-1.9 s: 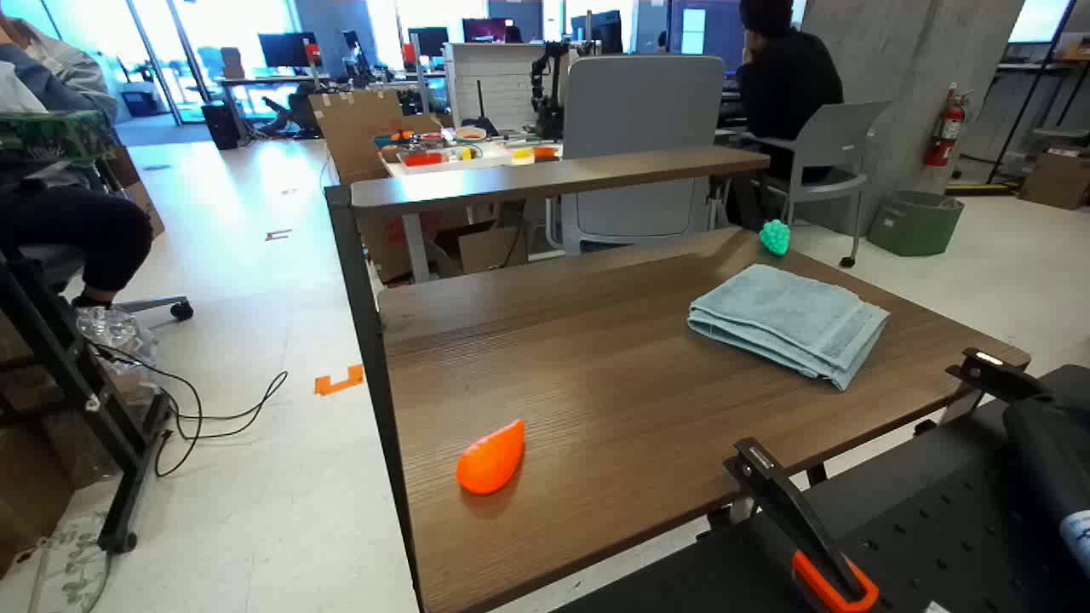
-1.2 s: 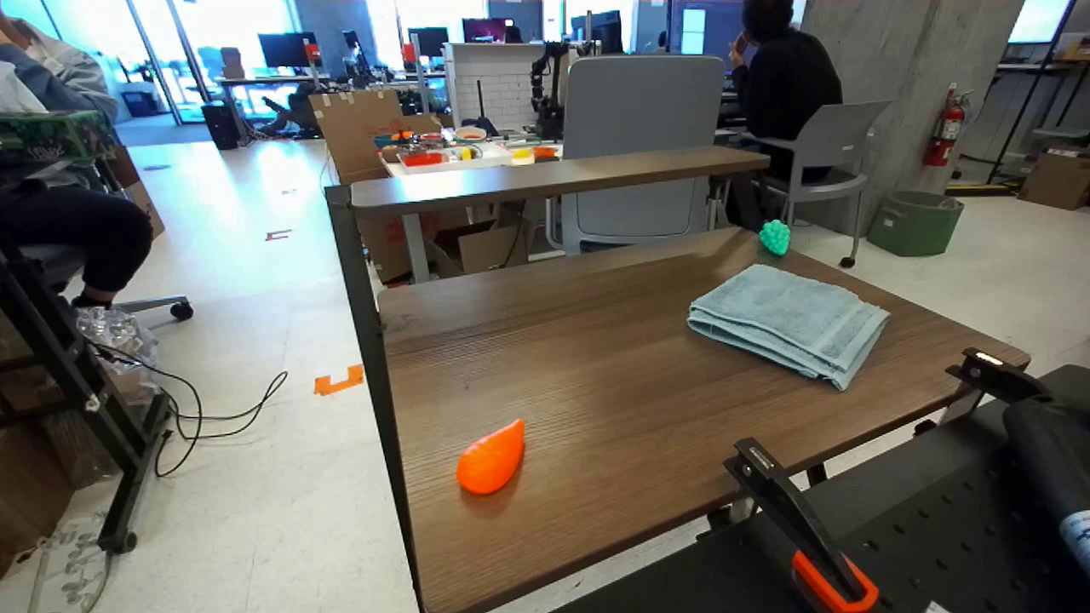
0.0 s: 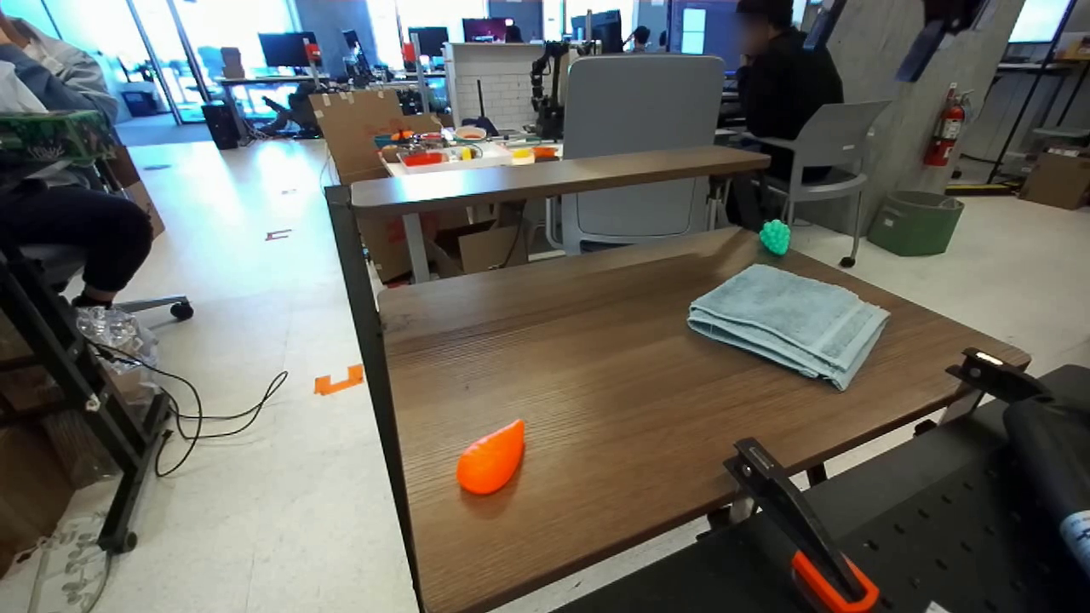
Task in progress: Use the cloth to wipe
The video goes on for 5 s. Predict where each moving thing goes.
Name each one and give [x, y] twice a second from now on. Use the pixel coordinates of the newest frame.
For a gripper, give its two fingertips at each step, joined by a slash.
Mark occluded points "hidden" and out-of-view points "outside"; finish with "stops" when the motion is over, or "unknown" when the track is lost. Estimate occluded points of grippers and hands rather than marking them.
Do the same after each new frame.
light blue folded cloth: [789, 322] [789, 322] [789, 322] [788, 321] [781, 314] [776, 305] [771, 299] [741, 289] [715, 271] [696, 263] [634, 282]
gripper: [905, 80]/[819, 54] [855, 228]/[769, 223] [863, 279]/[779, 278] [853, 288]/[771, 288] [815, 329]/[739, 331] [806, 318]/[735, 318] [805, 316]/[734, 315] [761, 304]/[695, 301] [735, 288]/[676, 280] [733, 276]/[678, 267] [647, 295]/[588, 288]

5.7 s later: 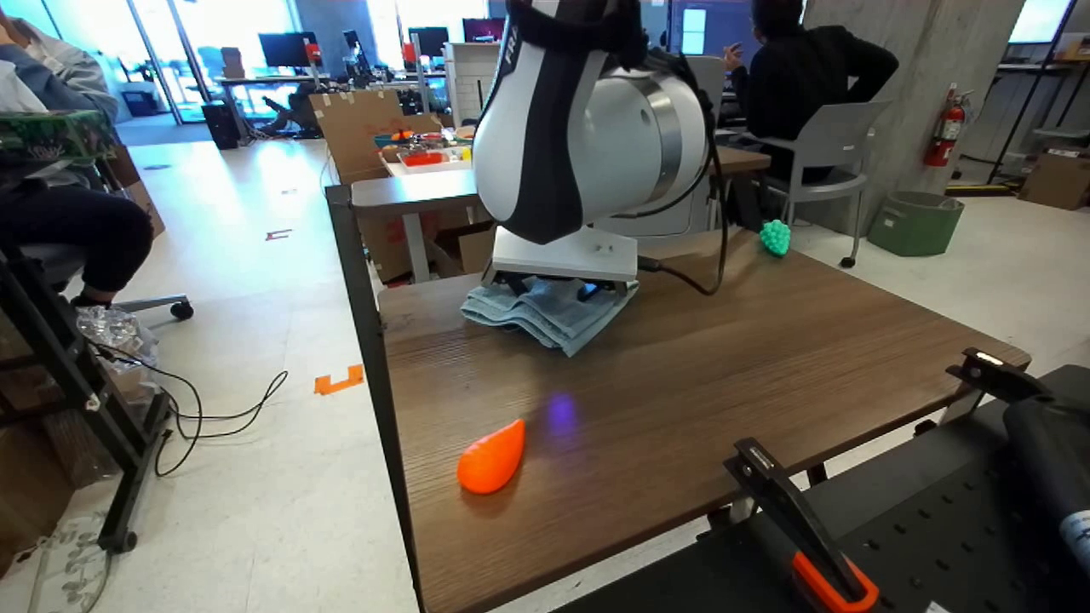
light blue folded cloth: [552, 306] [515, 308] [471, 315] [487, 318] [579, 306] [619, 332] [644, 355] [655, 356] [661, 353] [704, 355] [804, 354]
gripper: [584, 311]/[520, 307] [549, 316]/[485, 303] [500, 324]/[434, 307] [497, 326]/[430, 309] [611, 312]/[546, 309] [651, 329]/[582, 343] [672, 342]/[603, 378] [688, 335]/[622, 376] [688, 338]/[623, 375] [724, 344]/[665, 387] [822, 317]/[783, 377]

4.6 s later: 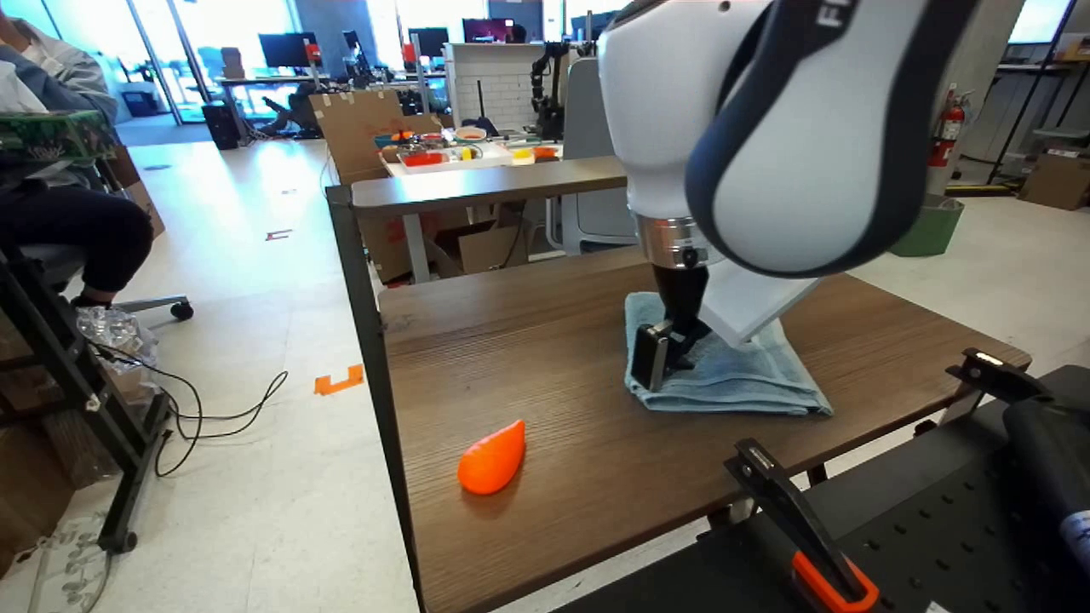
light blue folded cloth: [715, 356] [820, 354] [822, 352] [814, 366] [826, 380] [823, 378] [811, 346] [844, 332] [877, 319] [837, 307] [714, 308]
gripper: [738, 340]/[683, 386] [833, 316]/[796, 376] [831, 317]/[793, 374] [824, 352]/[776, 397] [843, 370]/[788, 404] [840, 370]/[786, 405] [833, 351]/[770, 372] [883, 336]/[816, 352] [931, 331]/[858, 343] [864, 322]/[794, 322] [739, 320]/[675, 316]

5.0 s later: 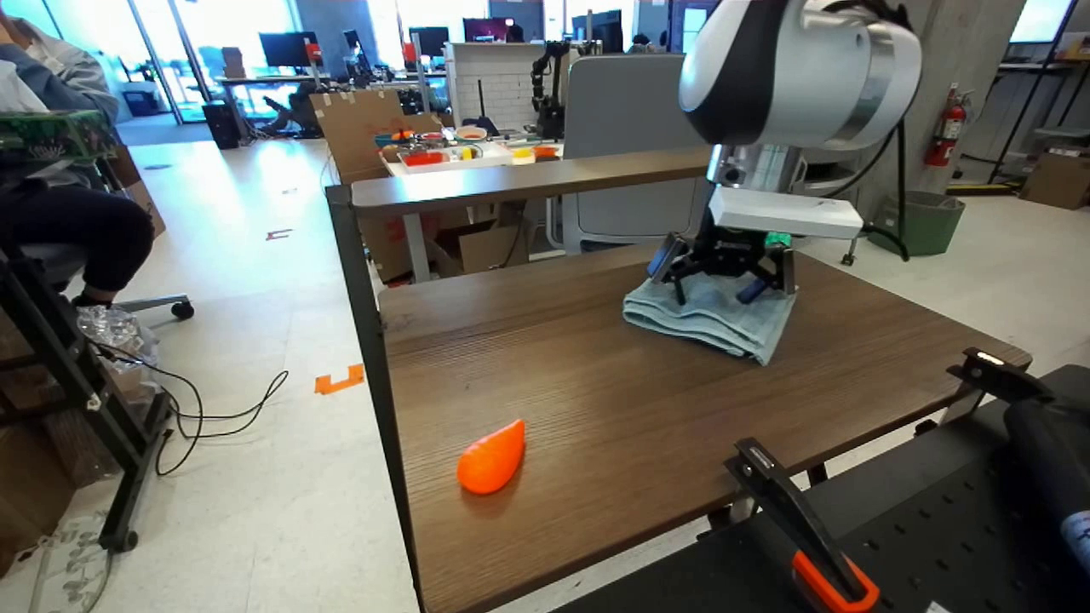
light blue folded cloth: [714, 308] [718, 278] [713, 254] [639, 276] [561, 321] [550, 327] [516, 331] [519, 330] [617, 320] [639, 332] [647, 345]
gripper: [739, 320]/[675, 316] [715, 289]/[656, 280] [743, 269]/[689, 256] [658, 286]/[602, 274] [594, 327]/[528, 322] [599, 327]/[532, 323] [540, 335]/[471, 328] [553, 330]/[485, 324] [651, 320]/[587, 317] [711, 322]/[649, 319] [670, 355]/[606, 369]

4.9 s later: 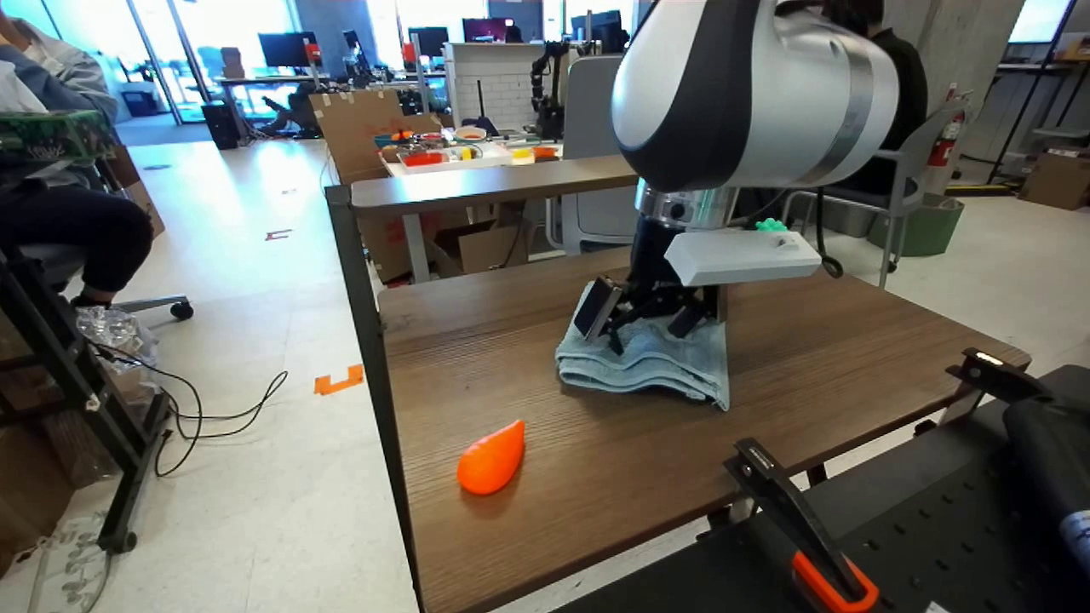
light blue folded cloth: [647, 346] [650, 337] [687, 311] [736, 312] [760, 320] [711, 304] [725, 303] [755, 304] [763, 303] [760, 304] [757, 310]
gripper: [674, 353]/[611, 365] [679, 341]/[613, 351] [715, 311]/[650, 303] [778, 315]/[711, 313] [798, 319]/[729, 319] [745, 304]/[679, 294] [732, 306]/[668, 299] [783, 309]/[717, 317] [785, 307]/[719, 316] [783, 307]/[718, 319] [784, 307]/[724, 333]

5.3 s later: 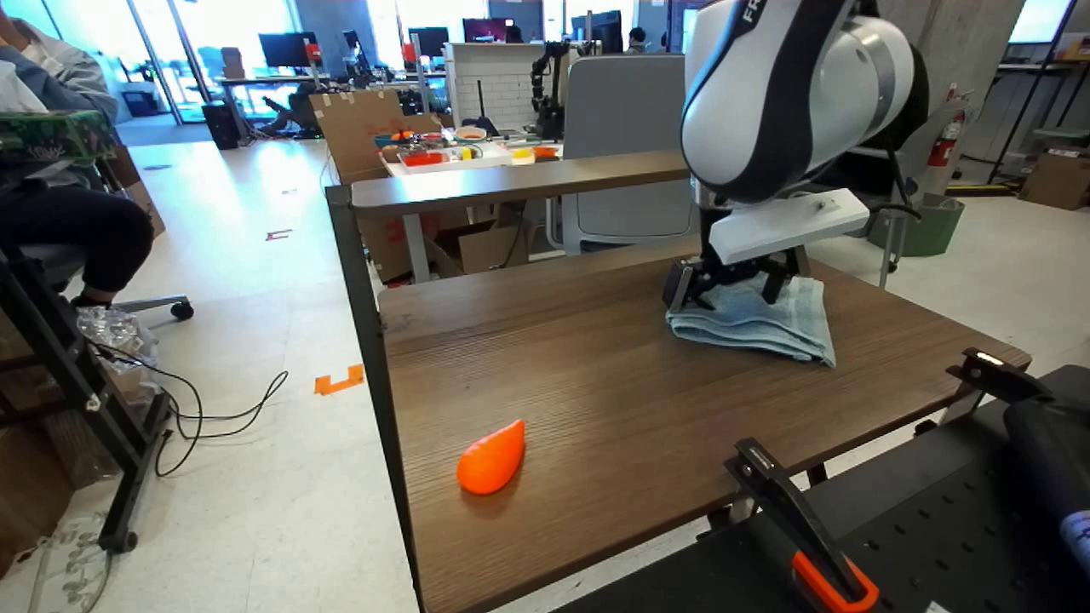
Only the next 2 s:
light blue folded cloth: [754, 313] [726, 288] [741, 278] [770, 294] [774, 322]
gripper: [768, 308]/[705, 328] [744, 284]/[681, 288] [760, 284]/[700, 290] [783, 290]/[724, 308] [782, 317]/[723, 343]

